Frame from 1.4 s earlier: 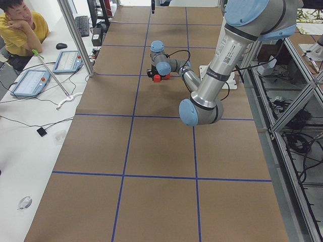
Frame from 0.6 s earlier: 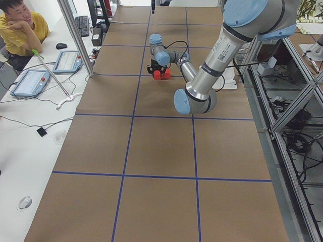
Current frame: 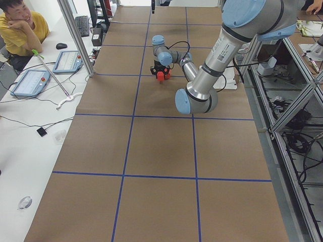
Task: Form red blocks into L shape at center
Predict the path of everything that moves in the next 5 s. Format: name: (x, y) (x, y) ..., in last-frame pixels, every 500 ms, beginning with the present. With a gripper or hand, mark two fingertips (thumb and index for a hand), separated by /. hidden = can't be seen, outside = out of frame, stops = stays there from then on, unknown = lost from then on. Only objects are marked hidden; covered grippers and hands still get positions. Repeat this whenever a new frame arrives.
hand on the right: (9, 22)/(7, 27) (9, 22)/(7, 27) (9, 22)/(7, 27) (9, 22)/(7, 27) (9, 22)/(7, 27) (9, 22)/(7, 27) (7, 22)/(5, 27) (4, 21)/(2, 26) (7, 19)/(5, 22) (15, 16)/(14, 13) (20, 13)/(18, 12)

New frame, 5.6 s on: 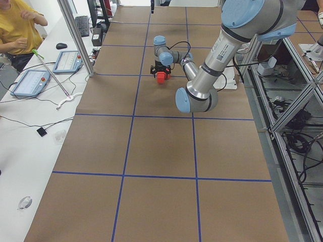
hand on the right: (24, 11)/(21, 14) (33, 3)/(32, 5) outside outside outside outside outside outside outside outside outside
robot's left gripper: (155, 78)/(166, 78) (151, 72)/(162, 72) (128, 82)/(141, 81) (113, 114)/(126, 108) (104, 160)/(116, 147) (121, 185)/(129, 167) (133, 186)/(139, 167) (142, 184)/(146, 165) (143, 183)/(147, 164) (145, 184)/(149, 165) (146, 185)/(150, 165)
robot's right gripper: (152, 14)/(152, 10) (153, 14)/(152, 10) (155, 10)/(155, 6) (159, 6)/(158, 1) (161, 5)/(161, 0) stops

